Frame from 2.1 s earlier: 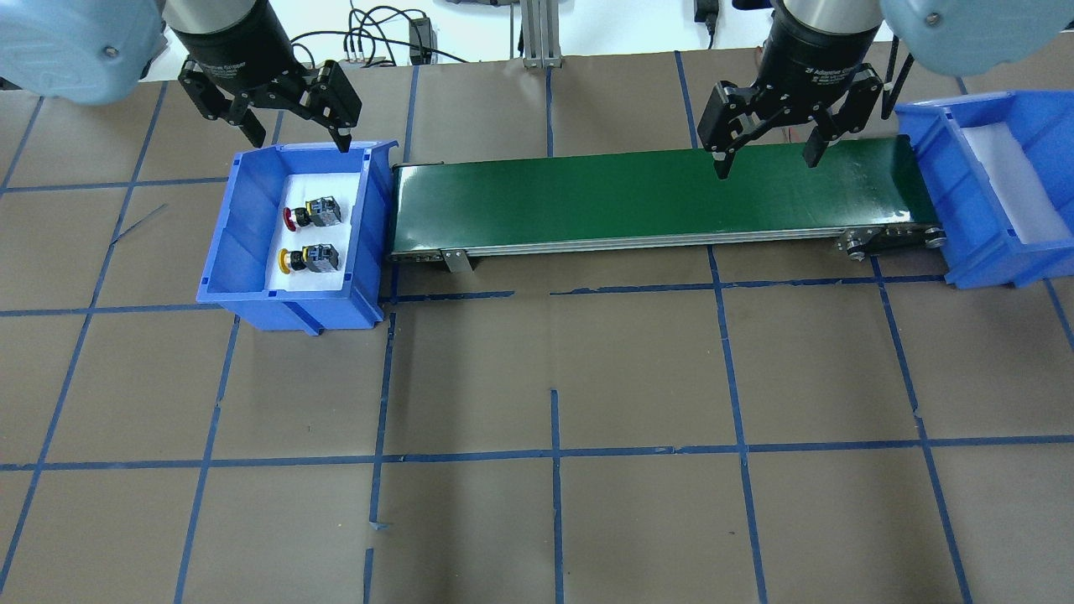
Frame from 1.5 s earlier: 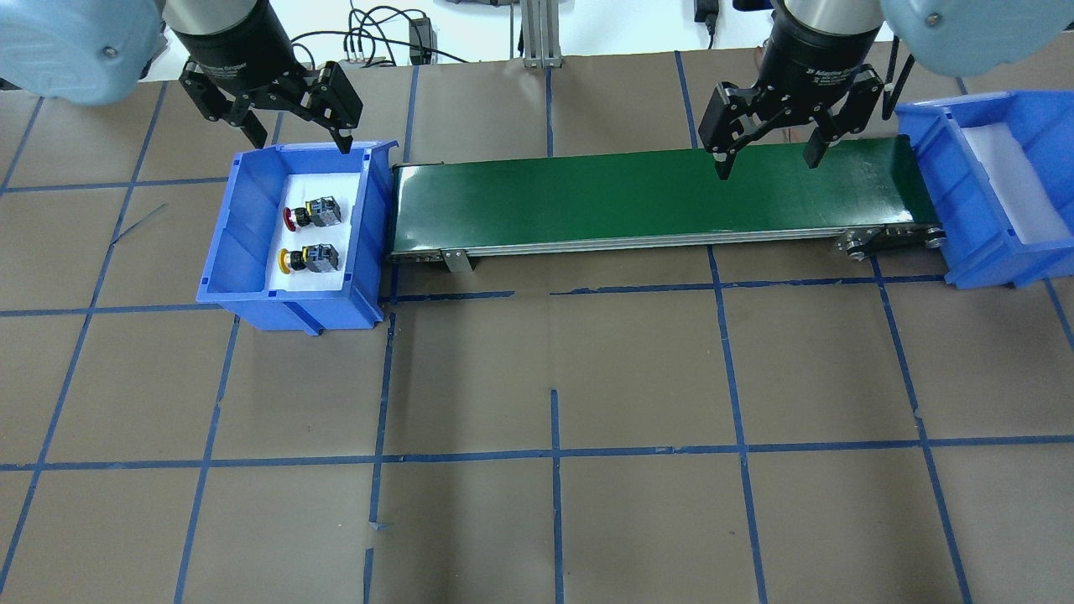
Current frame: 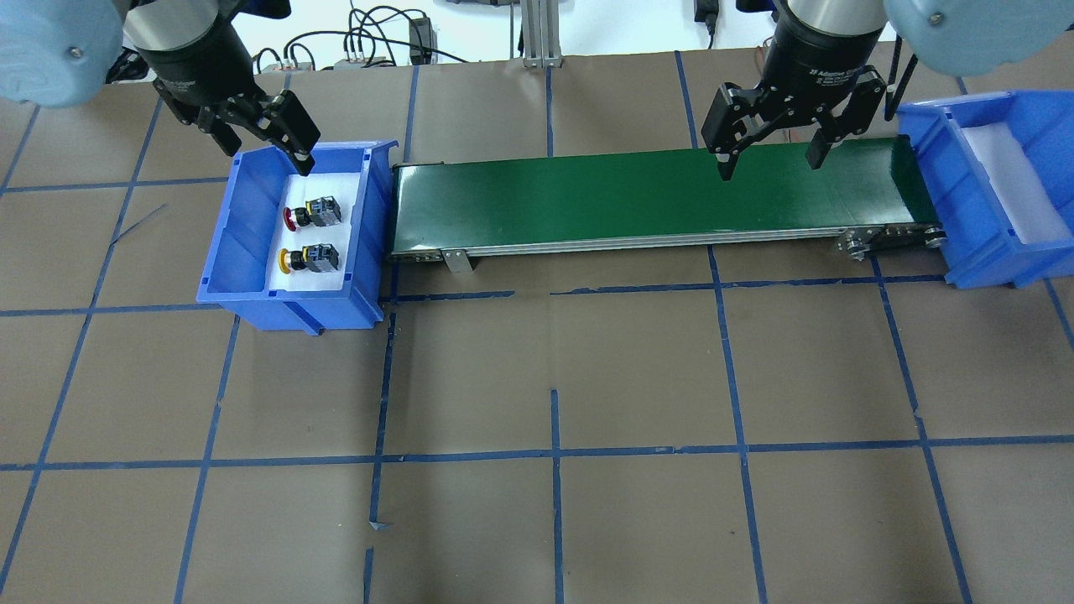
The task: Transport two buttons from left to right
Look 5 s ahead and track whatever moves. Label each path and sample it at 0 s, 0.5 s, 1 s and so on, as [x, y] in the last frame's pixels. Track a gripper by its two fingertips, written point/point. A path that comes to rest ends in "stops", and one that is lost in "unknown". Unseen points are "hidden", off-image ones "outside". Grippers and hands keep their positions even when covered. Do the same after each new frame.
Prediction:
yellow push button: [309, 258] [309, 258] [309, 258] [309, 258] [306, 257] [295, 231] [292, 164] [372, 163] [439, 178] [457, 195] [462, 200]
robot's left gripper: [238, 152]/[305, 169] [252, 165]/[295, 198] [292, 200]/[319, 236] [304, 237]/[327, 270] [307, 246]/[325, 271] [295, 215]/[307, 226] [289, 156]/[309, 161] [368, 153]/[390, 154] [431, 171]/[451, 172] [449, 193]/[469, 194] [425, 185]/[482, 188]

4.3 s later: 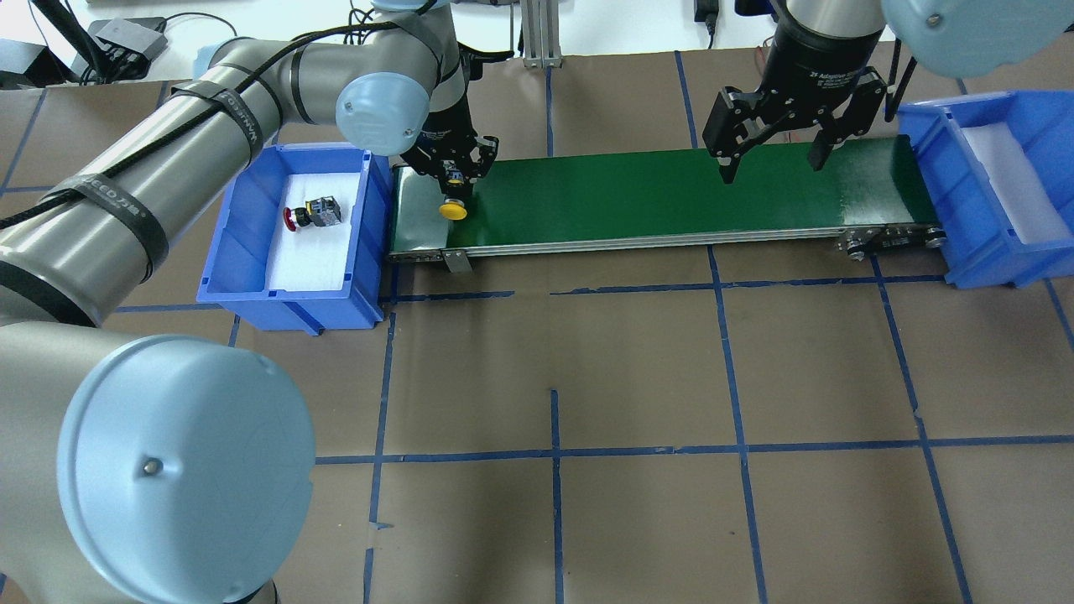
yellow push button: [455, 193] [460, 198] [469, 201] [481, 200] [490, 199] [500, 198] [509, 198] [518, 197] [526, 196] [535, 196] [545, 196]
red push button: [312, 213] [312, 213] [312, 213] [312, 213] [312, 213] [312, 213] [312, 213] [312, 213] [312, 213] [308, 200] [302, 174]
robot's left gripper: [446, 186]/[466, 186] [442, 196]/[476, 198] [398, 168]/[459, 176] [339, 144]/[394, 170] [288, 145]/[316, 186] [284, 162]/[295, 204] [282, 179]/[291, 219] [286, 189]/[296, 228] [302, 193]/[309, 231] [307, 198]/[311, 218] [284, 169]/[291, 183]

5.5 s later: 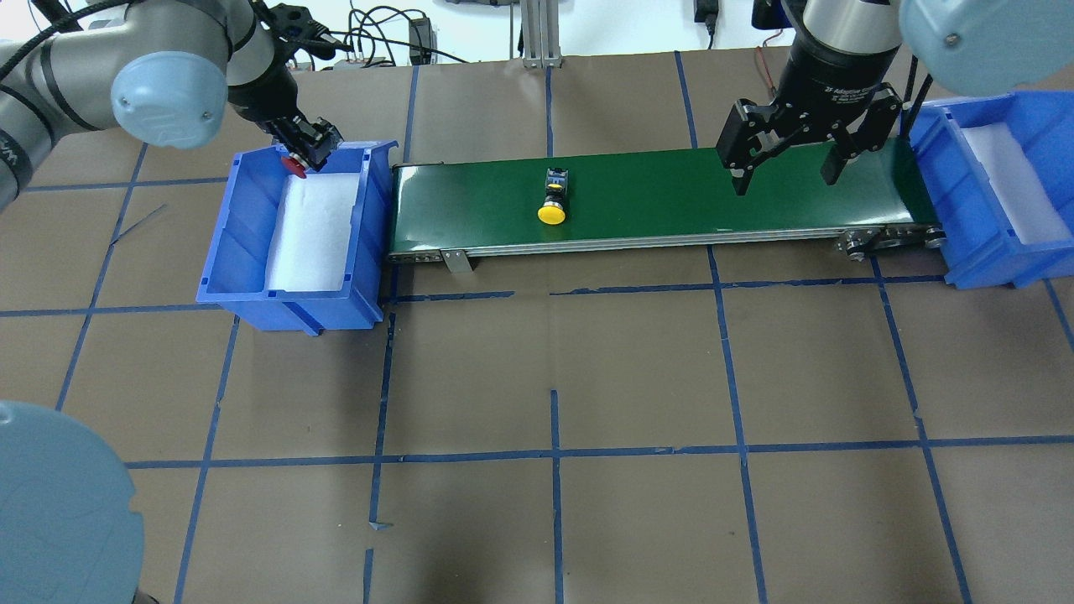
yellow push button: [554, 195] [563, 195] [572, 195] [580, 194] [589, 193] [598, 193] [606, 193] [613, 193] [623, 191] [632, 191] [638, 191]
red push button: [304, 153] [398, 171] [448, 186] [469, 194] [480, 196] [489, 195] [496, 195] [503, 195] [513, 194] [521, 193] [527, 193]
robot's left gripper: [305, 154]/[322, 164] [396, 172]/[417, 173] [450, 199]/[470, 197] [439, 199]/[483, 195] [379, 193]/[453, 191] [334, 223]/[417, 220] [312, 226]/[395, 227] stops

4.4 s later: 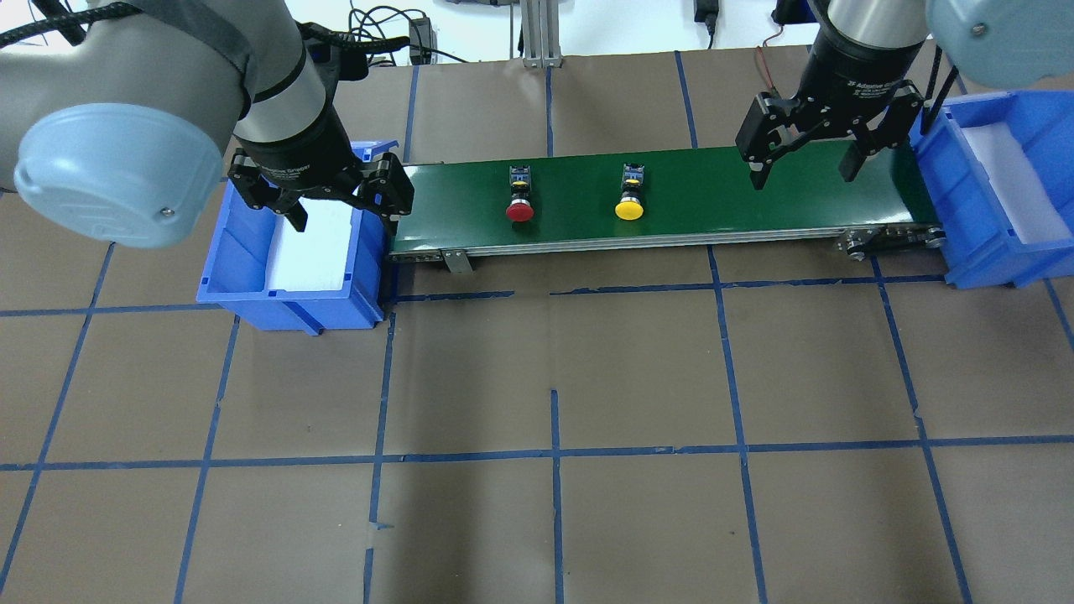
yellow push button: [631, 191] [637, 191] [643, 191] [654, 190] [663, 190] [671, 190] [678, 190] [685, 189] [704, 180] [746, 150] [819, 123]
red push button: [520, 193] [526, 193] [532, 193] [543, 193] [553, 193] [560, 192] [567, 191] [574, 191] [583, 191] [592, 190] [600, 190]
robot's right gripper: [758, 183]/[840, 177] [758, 184]/[841, 177] [757, 182]/[839, 175] [751, 170]/[831, 165] [722, 146]/[793, 144] [685, 148]/[750, 151] [660, 162]/[722, 169] [655, 178]/[713, 185] [668, 182]/[709, 185] [704, 154]/[726, 154] [798, 117]/[821, 114]

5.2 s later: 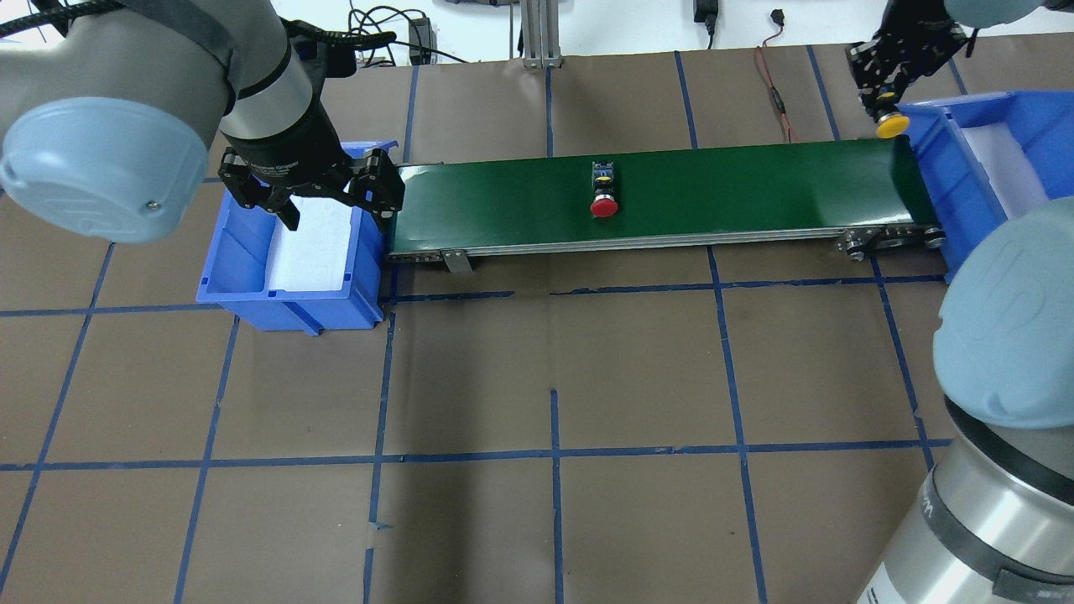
yellow push button: [886, 111] [1020, 114] [1040, 152] [1029, 174] [1012, 184] [1006, 188] [1006, 188] [1007, 188] [1007, 188] hidden hidden
red push button: [604, 190] [610, 190] [618, 188] [624, 188] [630, 188] [638, 188] [647, 187] [655, 186] [661, 186] [667, 186] [677, 186]
robot's right gripper: [866, 104]/[890, 100] [1002, 101]/[1028, 96] [1020, 144]/[1043, 140] [1009, 169]/[1031, 166] [997, 170]/[1029, 166] [1001, 140]/[1063, 130] [920, 119]/[982, 106] [781, 122]/[839, 111] [675, 149]/[735, 141] [647, 169]/[706, 164] [656, 183]/[710, 178]

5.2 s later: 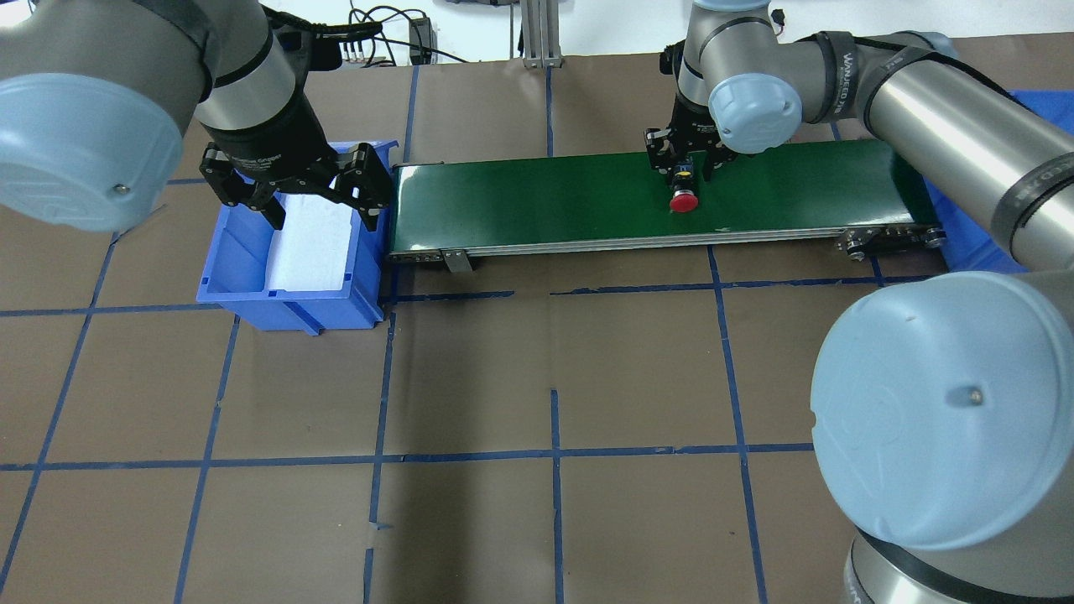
red push button: [683, 186] [716, 171] [777, 143] [934, 130] [1004, 112] [1010, 108] [1003, 130] [999, 140] [997, 141] [998, 133] [998, 126]
robot's right gripper: [667, 180]/[706, 177] [700, 161]/[721, 159] [772, 128]/[794, 125] [913, 115]/[936, 111] [984, 94]/[1007, 88] [989, 96]/[1010, 91] [981, 123]/[1002, 118] [980, 130]/[1000, 126] [976, 135]/[996, 130] [987, 118]/[1008, 113] [981, 115]/[1002, 111]

